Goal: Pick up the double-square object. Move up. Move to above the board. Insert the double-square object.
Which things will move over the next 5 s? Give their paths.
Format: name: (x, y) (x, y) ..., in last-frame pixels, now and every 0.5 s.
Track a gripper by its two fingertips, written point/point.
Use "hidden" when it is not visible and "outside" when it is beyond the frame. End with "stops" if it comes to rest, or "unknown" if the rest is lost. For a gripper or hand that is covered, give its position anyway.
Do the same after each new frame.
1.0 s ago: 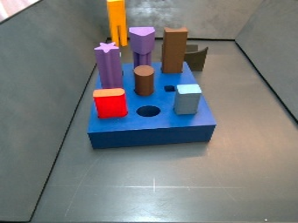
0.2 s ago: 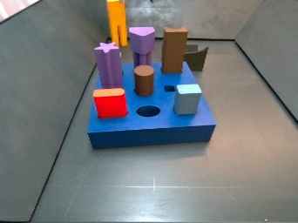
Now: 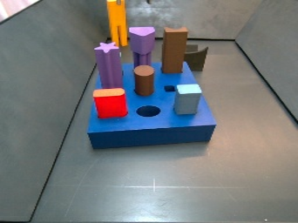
yellow double-square peg: (117, 21) (118, 21) (117, 21) (117, 21) (117, 21) (118, 21) (116, 20) (115, 17) (115, 12) (110, 6) (106, 2)
gripper: (148, 4)/(122, 5) (132, 8)/(107, 10) (130, 5)/(105, 7) (130, 8)/(107, 11) (129, 12)/(107, 14) (123, 13)/(113, 14) (121, 11)/(111, 12) (120, 11)/(110, 12) outside/(109, 0) outside outside

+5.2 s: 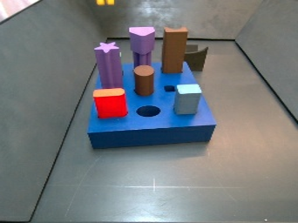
yellow double-square peg: (104, 0) (111, 0) (118, 0) (125, 0) (143, 0) (162, 0) (176, 6) (182, 22) (177, 40) (180, 45) (182, 52)
gripper: outside outside outside outside outside outside outside (196, 6)/(174, 8) (190, 27)/(169, 27) (193, 35)/(173, 36) (193, 39)/(174, 39)

